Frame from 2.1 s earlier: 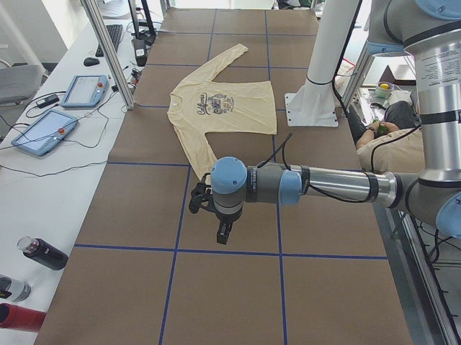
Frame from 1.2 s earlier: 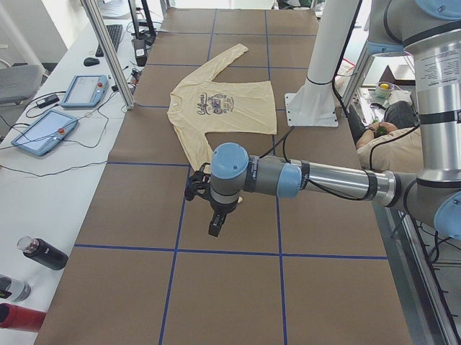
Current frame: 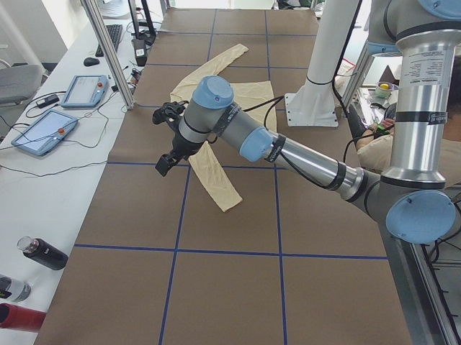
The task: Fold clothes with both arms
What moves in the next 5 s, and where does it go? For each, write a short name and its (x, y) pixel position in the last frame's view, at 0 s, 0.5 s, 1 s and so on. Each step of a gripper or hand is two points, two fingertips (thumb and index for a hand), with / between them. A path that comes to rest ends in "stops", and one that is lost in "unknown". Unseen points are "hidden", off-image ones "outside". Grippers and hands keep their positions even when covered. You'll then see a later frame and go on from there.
hand on the left: (377, 127)/(376, 123) (381, 126)/(381, 122) (385, 120)/(386, 117) (391, 107)/(393, 103) (393, 109)/(395, 105) (395, 112)/(396, 107) (393, 115)/(394, 110) (387, 119)/(387, 115) (382, 124)/(381, 119) (385, 115)/(384, 111) (387, 113)/(386, 108)
robot's left gripper: (162, 173)/(183, 159) (161, 164)/(180, 149) (162, 164)/(181, 148) (162, 165)/(181, 149) (163, 166)/(182, 149) (164, 167)/(183, 151) (166, 170)/(185, 154) stops
robot's right gripper: outside (221, 6)/(217, 1) (226, 28)/(221, 24) (236, 35)/(234, 30) (240, 44)/(238, 38) (241, 46)/(239, 41) (241, 48)/(239, 44) (241, 49)/(239, 45) (240, 48)/(239, 47) (239, 47)/(239, 47) (227, 47)/(227, 47)

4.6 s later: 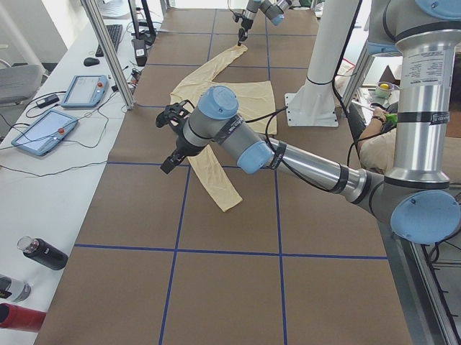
robot's left gripper: (166, 171)/(185, 154) (166, 171)/(185, 154) (166, 171)/(185, 154) (166, 171)/(185, 155) (166, 172)/(185, 155) (166, 174)/(184, 157) (166, 174)/(184, 157) (168, 175)/(187, 159) (174, 193)/(190, 176) (197, 198)/(206, 180) (209, 201)/(215, 183)
robot's right gripper: (238, 47)/(238, 47) (225, 47)/(225, 47) (206, 55)/(206, 55) (193, 70)/(193, 70) (187, 95)/(187, 95) (190, 107)/(190, 107) (190, 115)/(190, 110) (187, 109)/(189, 99) (190, 82)/(192, 72) (206, 49)/(206, 41) (220, 28)/(218, 20)

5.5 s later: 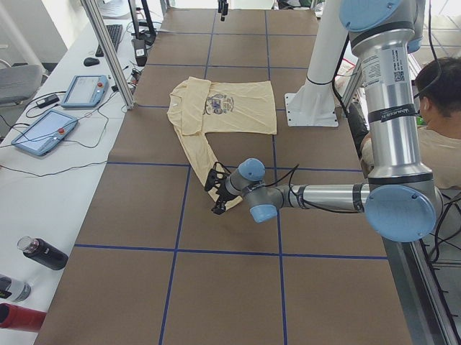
pale yellow long-sleeve shirt: (217, 120) (217, 120) (217, 120) (217, 120) (217, 120) (217, 120) (217, 118) (217, 115) (217, 112) (218, 110) (218, 107)
robot's left gripper: (213, 210)/(217, 194) (218, 210)/(222, 196) (220, 211)/(224, 199) (222, 212)/(226, 200) (223, 212)/(226, 202) (224, 206)/(225, 204) (222, 190)/(223, 189) (210, 145)/(210, 144) (197, 105)/(197, 105) (190, 82)/(191, 81) (195, 70)/(195, 70)

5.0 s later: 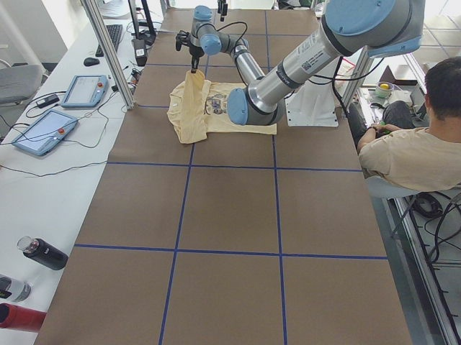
hand on the left: (380, 127)/(380, 124) (380, 127)/(380, 124) (380, 127)/(380, 124) (380, 127)/(380, 124) (381, 127)/(381, 124) (381, 128)/(381, 124) (381, 128)/(381, 125) (379, 129)/(379, 125) (374, 125)/(373, 121) (370, 121)/(367, 117) (370, 120)/(367, 116)
robot's left gripper: (195, 70)/(195, 70) (197, 73)/(197, 72) (201, 73)/(200, 65) (204, 74)/(204, 61) (216, 97)/(218, 84) (233, 120)/(236, 106) (255, 132)/(256, 118) (269, 135)/(268, 122) (274, 135)/(273, 124) (274, 133)/(274, 127) (274, 128)/(274, 128)
robot's right gripper: (222, 22)/(219, 15) (222, 22)/(219, 15) (222, 22)/(219, 15) (222, 27)/(220, 20) (230, 47)/(230, 40) (249, 66)/(249, 59) (257, 71)/(256, 63) stops

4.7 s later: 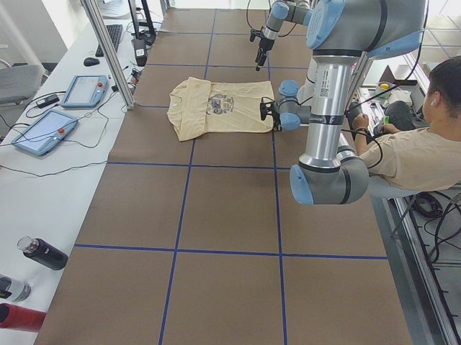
pale yellow long-sleeve shirt: (219, 108) (219, 107) (219, 107) (219, 107) (219, 106) (220, 106) (224, 104) (228, 103) (231, 102) (232, 106) (231, 109)
hand on the left: (368, 119)/(365, 115) (371, 121)/(368, 116) (371, 121)/(369, 116) (372, 121)/(369, 116) (372, 121)/(370, 117) (373, 122)/(370, 117) (374, 122)/(371, 118) stops
robot's left gripper: (274, 130)/(274, 129) (274, 127)/(274, 126) (275, 125)/(274, 124) (275, 124)/(274, 124) (275, 124)/(275, 124) (275, 124)/(275, 124) (275, 124)/(275, 124) (277, 115)/(277, 114) (293, 95)/(293, 95) (282, 98)/(282, 98) (248, 104)/(248, 103)
robot's right gripper: (257, 71)/(256, 63) (258, 73)/(258, 65) (262, 81)/(261, 73) (267, 84)/(266, 77) (268, 85)/(267, 80) (268, 85)/(268, 83) (268, 83)/(268, 83) (272, 74)/(272, 74) (290, 60)/(290, 60) (277, 59)/(277, 59) (247, 67)/(247, 67)

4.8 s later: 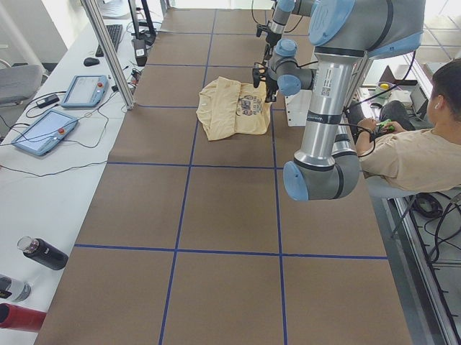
robot's left gripper: (259, 103)/(259, 102) (233, 104)/(233, 103) (216, 107)/(216, 106) (206, 119)/(206, 119) (203, 124)/(203, 123) (203, 124)/(203, 117) (210, 122)/(212, 109) (233, 128)/(235, 114) (246, 133)/(247, 119) (247, 133)/(248, 123) (247, 131)/(248, 126)
robot's right gripper: (256, 68)/(256, 67) (235, 63)/(235, 63) (225, 65)/(225, 65) (219, 71)/(219, 70) (215, 76)/(215, 76) (212, 76)/(213, 72) (213, 73)/(215, 64) (217, 70)/(217, 61) stops

